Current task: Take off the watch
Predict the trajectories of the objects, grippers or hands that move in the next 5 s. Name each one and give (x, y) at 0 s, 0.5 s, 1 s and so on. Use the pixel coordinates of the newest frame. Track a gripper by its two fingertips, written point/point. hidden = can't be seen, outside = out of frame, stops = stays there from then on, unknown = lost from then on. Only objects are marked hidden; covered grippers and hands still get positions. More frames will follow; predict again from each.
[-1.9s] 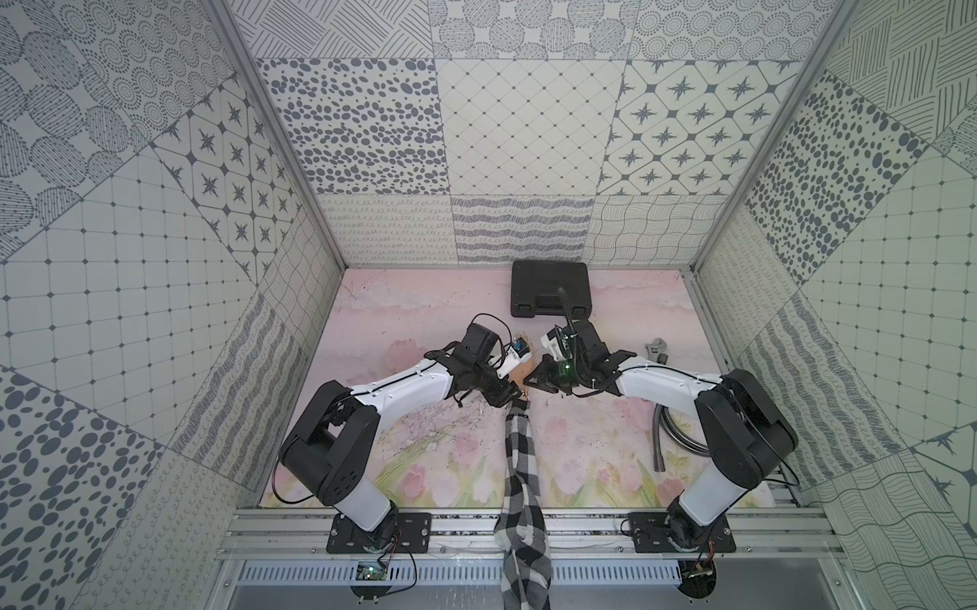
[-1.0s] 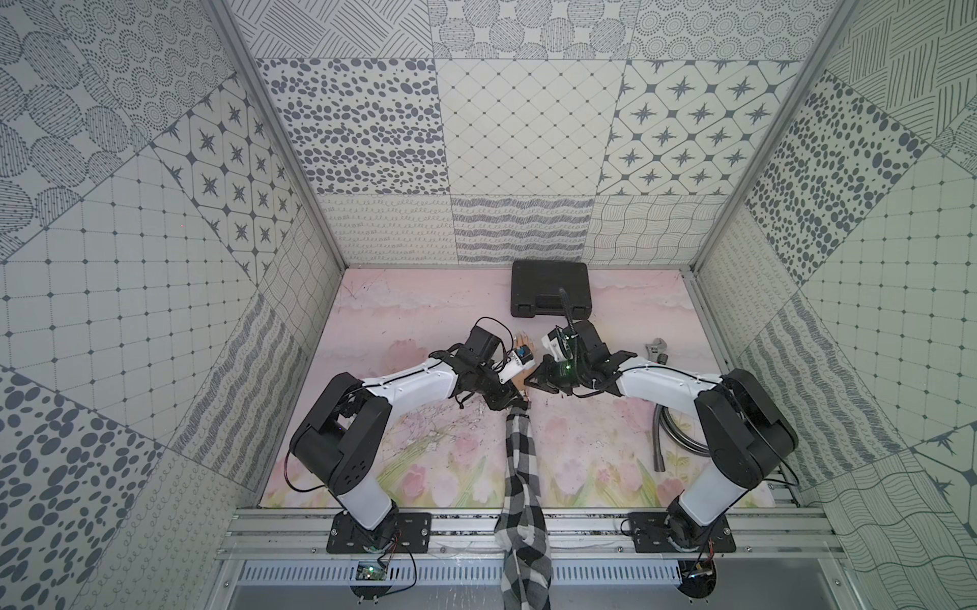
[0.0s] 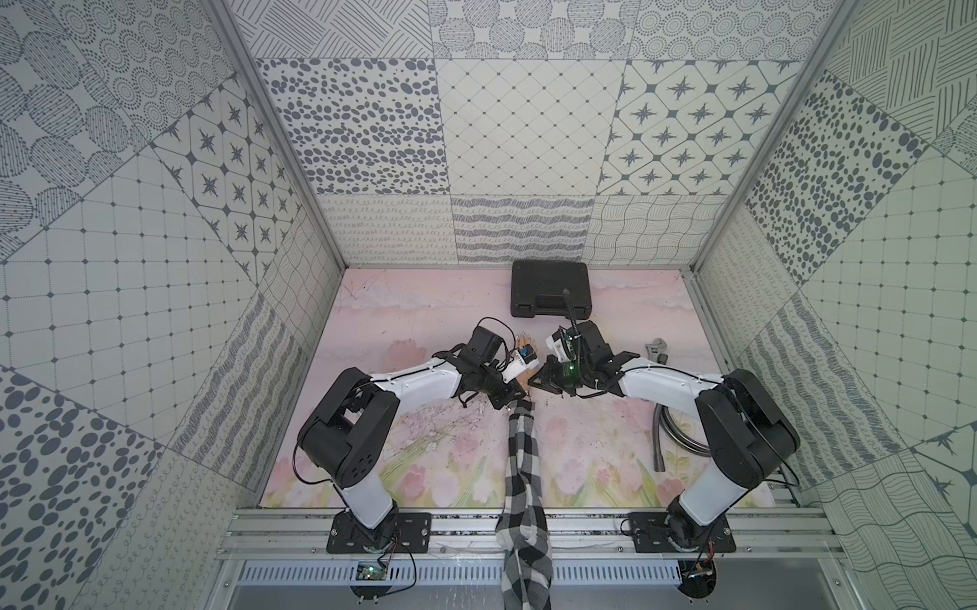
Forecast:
robot's left gripper: (521, 391)/(524, 396) (526, 392)/(527, 395) (527, 393)/(529, 395) (522, 386)/(526, 391) (507, 367)/(530, 377) (507, 390)/(532, 394) (504, 395)/(530, 397) (507, 391)/(532, 391) (509, 394)/(530, 393) (519, 395)/(534, 394) (522, 398)/(535, 397)
robot's right gripper: (529, 382)/(529, 382) (542, 387)/(543, 387) (544, 399)/(545, 399) (541, 389)/(542, 390) (533, 381)/(534, 382) (532, 380)/(533, 381) (532, 381)/(533, 381) (533, 381)/(533, 381) (535, 383)/(535, 383) (551, 391)/(551, 392) (543, 399)/(544, 399)

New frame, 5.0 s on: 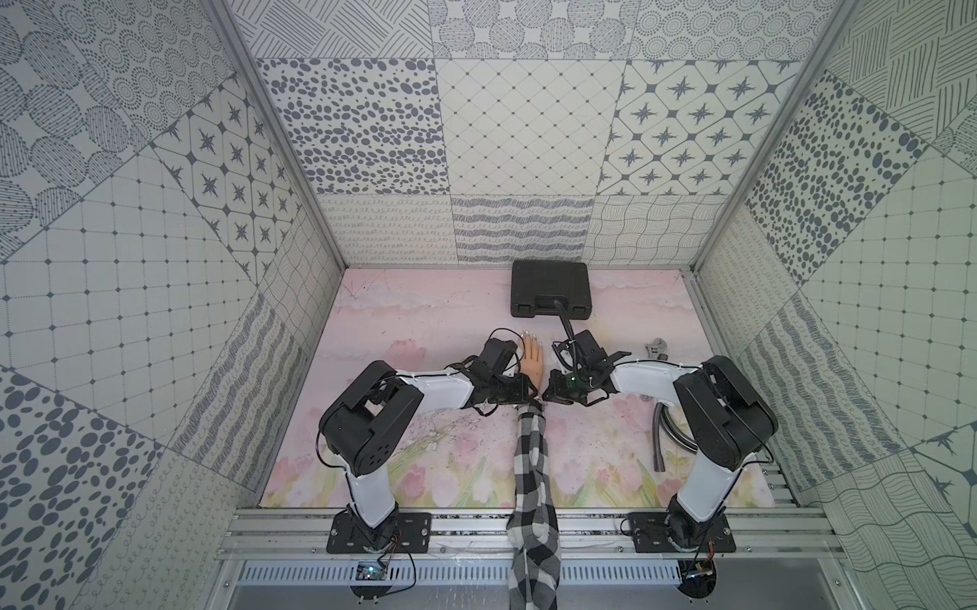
robot's left gripper: (522, 398)/(535, 397) (523, 398)/(536, 397) (522, 395)/(534, 394) (523, 397)/(533, 396) (508, 390)/(529, 387) (496, 392)/(517, 390) (515, 396)/(530, 394) (520, 395)/(533, 393) (520, 395)/(533, 393) (509, 392)/(527, 390) (490, 388)/(515, 385)

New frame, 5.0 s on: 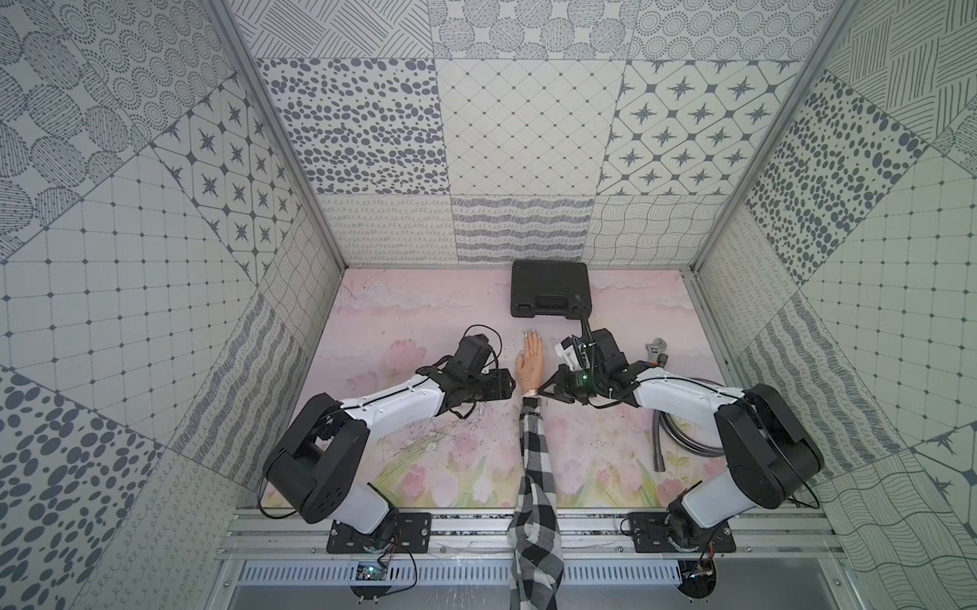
robot's left gripper: (490, 388)/(515, 385) (501, 400)/(526, 399) (504, 391)/(529, 389) (515, 398)/(535, 397) (528, 396)/(545, 394) (531, 394)/(546, 393) (517, 388)/(540, 386) (497, 391)/(522, 388) stops
robot's right gripper: (539, 391)/(540, 391) (537, 391)/(538, 391) (537, 390)/(538, 391) (538, 390)/(539, 390) (552, 392)/(552, 392) (553, 392)/(554, 392) (552, 392)/(553, 393) (539, 388)/(540, 388) (536, 389)/(537, 389) (530, 370)/(546, 374) (551, 380)/(557, 388)

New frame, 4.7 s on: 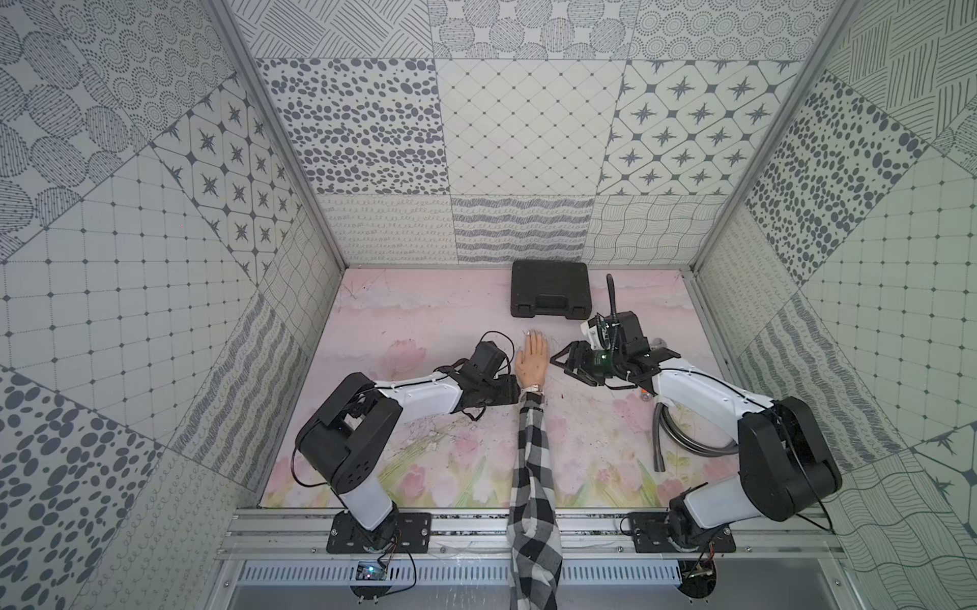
robot's right gripper: (551, 361)/(564, 372) (545, 377)/(550, 386) (536, 373)/(540, 382) (549, 369)/(555, 385) (542, 375)/(547, 393) (538, 376)/(544, 392) (539, 367)/(547, 382) (546, 376)/(553, 392) (538, 369)/(543, 384) (536, 361)/(541, 374) (552, 397)/(563, 401)

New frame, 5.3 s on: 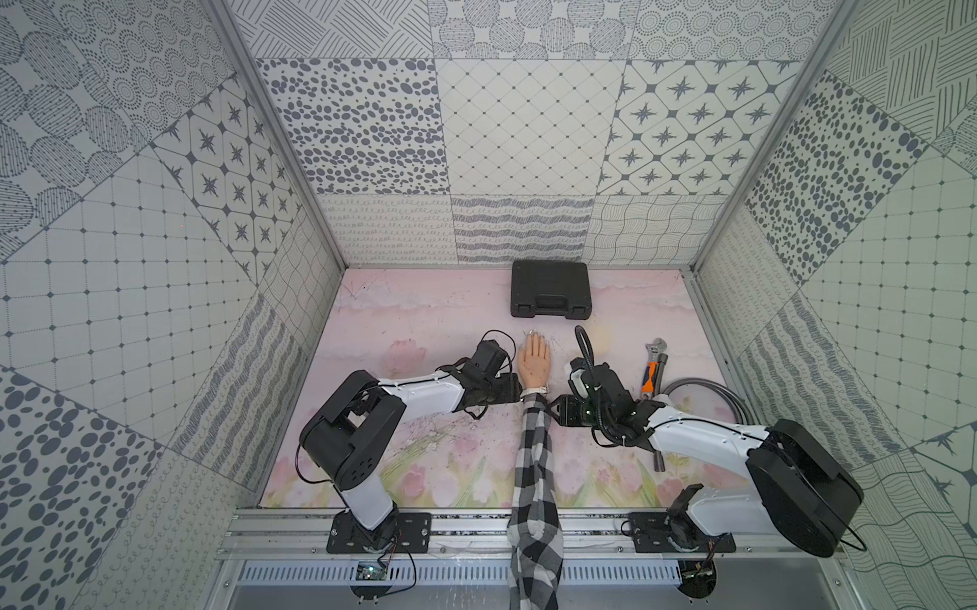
beige-strap wristwatch: (534, 392) (534, 392) (533, 390) (537, 387) (534, 390) (547, 389) (547, 389) (549, 389) (558, 386) (566, 381) (569, 365)
robot's left gripper: (499, 393)/(521, 390) (499, 393)/(521, 391) (500, 393)/(522, 391) (496, 394)/(518, 391) (498, 384)/(520, 379) (511, 371)/(533, 366) (529, 361)/(551, 356) (542, 373)/(564, 370) (539, 385)/(556, 384) (526, 401)/(545, 400) (498, 375)/(523, 370)
robot's right gripper: (547, 408)/(558, 408) (545, 398)/(555, 398) (545, 390)/(548, 390) (548, 386)/(548, 385) (550, 394)/(550, 394) (559, 390)/(560, 390) (554, 391)/(554, 391) (553, 391)/(554, 391) (563, 389)/(564, 389) (575, 378)/(576, 378) (576, 346)/(577, 346)

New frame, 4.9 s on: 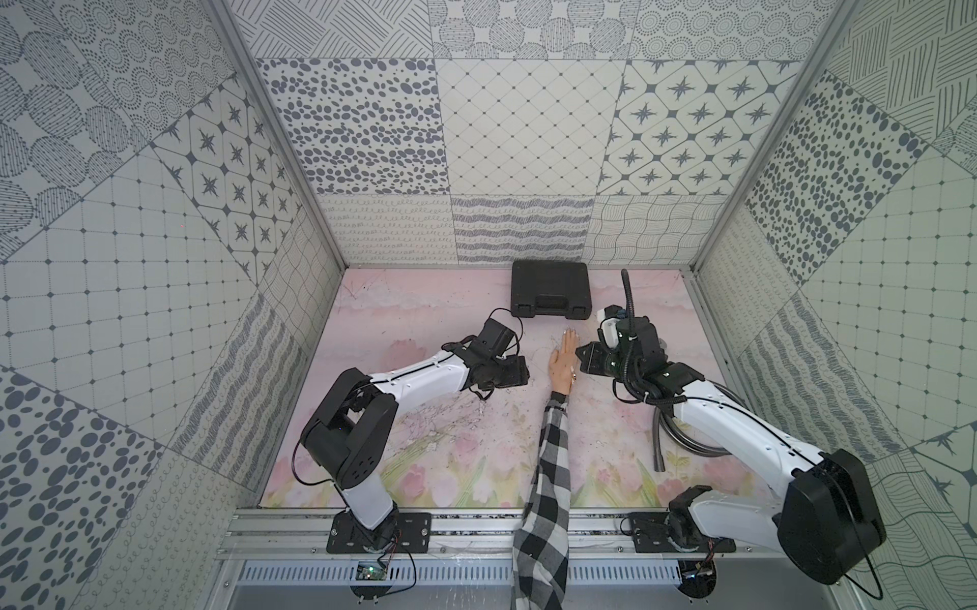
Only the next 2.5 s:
beige-strap wristwatch: (574, 368) (534, 349) (474, 352) (485, 359) (501, 356) (502, 355)
robot's left gripper: (503, 379)/(528, 375) (459, 348)/(485, 339) (424, 333)/(450, 321) (421, 337)/(447, 325) (394, 340)/(430, 325) (384, 366)/(421, 362)
robot's right gripper: (577, 350)/(577, 350) (549, 319)/(550, 320) (463, 326)/(464, 326) (494, 328)/(506, 334) (590, 290)/(617, 304) (638, 365)/(674, 373)

